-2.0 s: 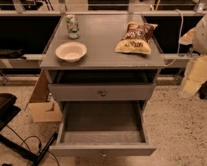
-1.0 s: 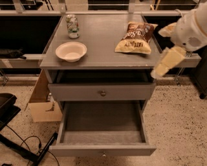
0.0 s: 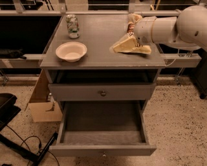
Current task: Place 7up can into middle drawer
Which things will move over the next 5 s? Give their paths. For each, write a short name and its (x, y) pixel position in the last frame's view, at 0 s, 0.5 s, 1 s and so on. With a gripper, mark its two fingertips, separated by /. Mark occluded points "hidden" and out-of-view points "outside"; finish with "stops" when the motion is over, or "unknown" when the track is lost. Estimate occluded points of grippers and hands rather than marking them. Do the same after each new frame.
green and white 7up can: (73, 27) (73, 27) (73, 27) (73, 27) (73, 27) (73, 27) (73, 27) (72, 27) (72, 24) (78, 16) (93, 1)
robot gripper with yellow fingers: (111, 50)/(129, 16) (108, 48)/(126, 14) (96, 42)/(114, 13) (80, 29)/(98, 6) (67, 18)/(86, 0) (62, 21)/(80, 2) (59, 23)/(76, 6) (62, 20)/(70, 14) (63, 18)/(69, 12) (68, 11)/(75, 7) (81, 0)/(91, 0)

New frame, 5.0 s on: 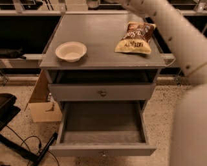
green and white 7up can: (93, 1) (93, 2) (96, 30) (108, 68) (118, 83) (119, 93) (118, 108) (121, 118) (123, 124) stops
robot gripper with yellow fingers: (81, 0)/(91, 0) (80, 0)/(91, 0) (83, 27)/(94, 20) (97, 66)/(109, 52) (110, 81)/(121, 70) (112, 91)/(122, 80) (111, 107)/(120, 97) (114, 117)/(123, 108) (117, 121)/(126, 114) (117, 121)/(126, 114) (117, 122)/(129, 113)

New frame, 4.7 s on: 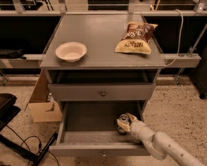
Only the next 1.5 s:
robot gripper with yellow fingers: (117, 121)/(126, 114) (117, 123)/(131, 113) (116, 125)/(135, 112) (116, 127)/(138, 111)

